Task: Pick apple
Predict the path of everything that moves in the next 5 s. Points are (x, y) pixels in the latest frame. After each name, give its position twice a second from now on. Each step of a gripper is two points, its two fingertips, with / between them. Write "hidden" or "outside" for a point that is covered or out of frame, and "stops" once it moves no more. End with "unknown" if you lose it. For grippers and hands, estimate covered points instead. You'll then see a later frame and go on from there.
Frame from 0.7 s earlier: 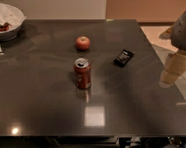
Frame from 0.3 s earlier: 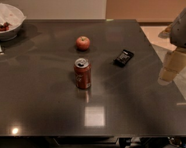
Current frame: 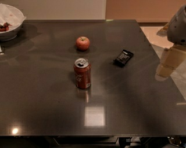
red apple: (83, 44) (83, 44) (83, 44) (83, 44) (83, 44) (83, 44) (83, 44) (83, 43) (83, 42) (84, 41) (85, 36)
robot gripper: (160, 78)/(158, 34) (136, 65)/(138, 29) (119, 57)/(123, 27) (107, 52)/(113, 27) (96, 50)/(103, 28) (88, 49)/(95, 30) (83, 49)/(90, 32) (81, 47)/(85, 36) (81, 46)/(84, 37) (81, 45)/(84, 36) (84, 41)/(86, 31)

